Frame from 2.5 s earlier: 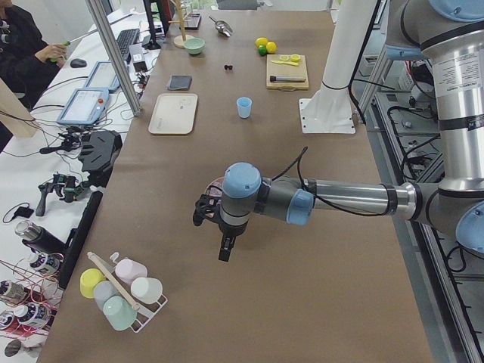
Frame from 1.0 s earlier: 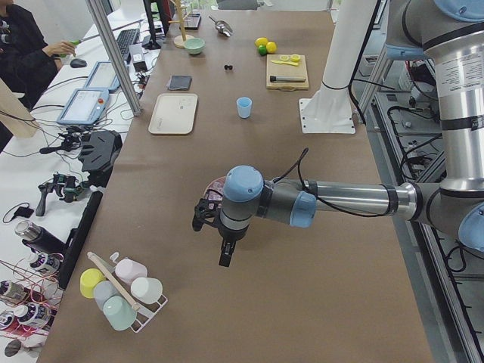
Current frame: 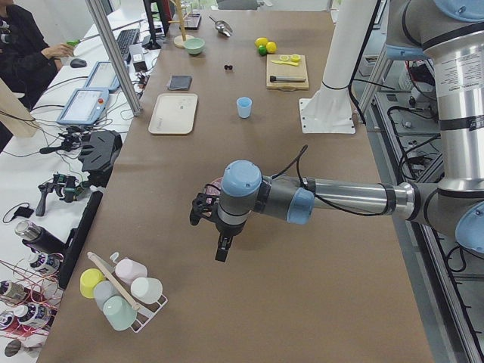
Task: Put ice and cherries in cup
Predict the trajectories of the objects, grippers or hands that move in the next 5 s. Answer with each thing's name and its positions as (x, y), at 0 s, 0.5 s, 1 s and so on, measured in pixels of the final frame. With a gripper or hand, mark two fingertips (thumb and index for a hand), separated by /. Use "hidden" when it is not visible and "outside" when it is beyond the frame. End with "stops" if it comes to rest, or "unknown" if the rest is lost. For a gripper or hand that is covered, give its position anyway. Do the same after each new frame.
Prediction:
person's hand: (70, 45)/(73, 51) (70, 47)/(73, 53) (63, 59)/(64, 64) (59, 64)/(60, 69) stops
robot's left gripper: (221, 258)/(228, 232) (218, 255)/(226, 229) (217, 243)/(224, 217) (214, 232)/(225, 208) (212, 217)/(227, 197) (215, 197)/(229, 180) (209, 189)/(223, 175) (206, 187)/(219, 175) (207, 189)/(220, 177) (209, 191)/(222, 179) (211, 193)/(223, 182)

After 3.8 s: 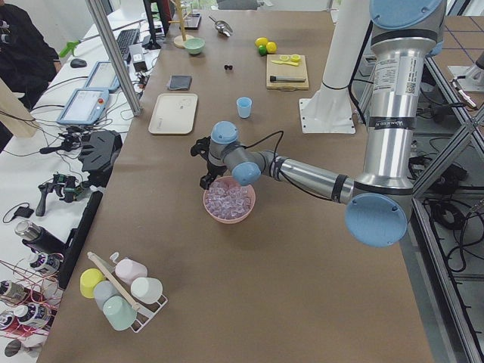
robot's left gripper: (207, 189)/(220, 177) (208, 190)/(221, 179) (210, 192)/(223, 180) (211, 195)/(224, 183) (212, 196)/(224, 185) (215, 196)/(226, 185) (218, 194)/(225, 188) (223, 192)/(223, 191) (222, 195)/(228, 189) (217, 194)/(230, 182) (217, 194)/(228, 184)

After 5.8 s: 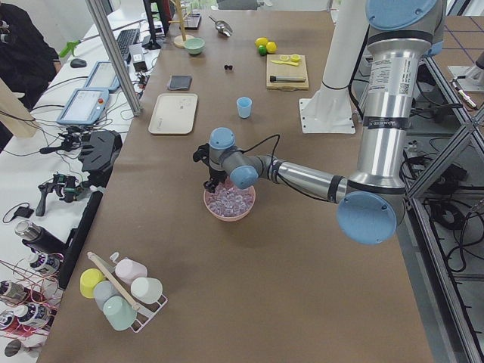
clear ice cube: (209, 190) (209, 189) (208, 188) (206, 170) (206, 149) (215, 106) (238, 93) hidden hidden hidden hidden
robot's left gripper: (213, 192)/(222, 183) (214, 190)/(219, 186) (213, 191)/(217, 187) (217, 188)/(222, 183) (209, 150)/(213, 145) (220, 105)/(224, 101) (240, 95)/(243, 91) (243, 99)/(246, 95) (241, 102)/(246, 96) (236, 106)/(245, 93) (231, 120)/(238, 107)

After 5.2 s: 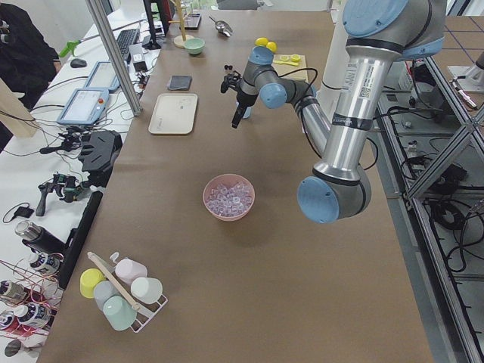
robot's left gripper: (234, 128)/(241, 115) (240, 157)/(246, 141) (230, 187)/(237, 169) (228, 199)/(234, 181) (228, 201)/(233, 186) (230, 202)/(236, 188) (230, 202)/(236, 189) (230, 204)/(236, 192) (231, 205)/(236, 194) (231, 203)/(235, 195) (233, 197)/(233, 197)

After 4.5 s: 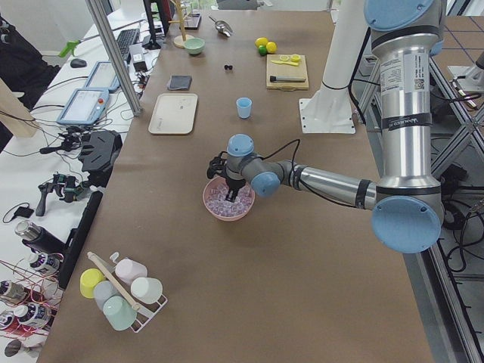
clear ice cube: (230, 202) (230, 202) (230, 202) (230, 202) (230, 202) (230, 202) (230, 202) (223, 187) (220, 164) (231, 136) (242, 108)
person's hand: outside outside (11, 75)/(8, 80) (11, 75)/(8, 80) (14, 74)/(11, 79) (33, 70)/(32, 75) (53, 65)/(53, 71) (59, 64)/(59, 70) stops
robot's left gripper: (231, 203)/(235, 195) (233, 197)/(233, 196) (232, 196)/(234, 192) (231, 205)/(236, 194) (232, 207)/(237, 196) (233, 206)/(236, 199) (233, 203)/(235, 198) (228, 193)/(230, 189) (208, 158)/(210, 154) (212, 113)/(213, 109) (235, 96)/(237, 92)

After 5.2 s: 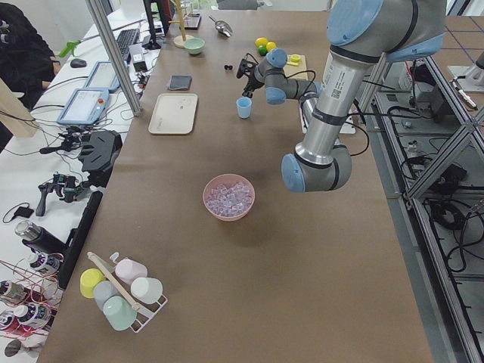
robot's left gripper: (243, 96)/(244, 92) (246, 99)/(247, 95) (244, 100)/(245, 97) (241, 102)/(244, 92) (233, 104)/(236, 90) (224, 125)/(230, 111) (232, 164)/(237, 148) (233, 194)/(238, 176) (224, 201)/(230, 183) (220, 203)/(226, 185) (220, 205)/(226, 187)

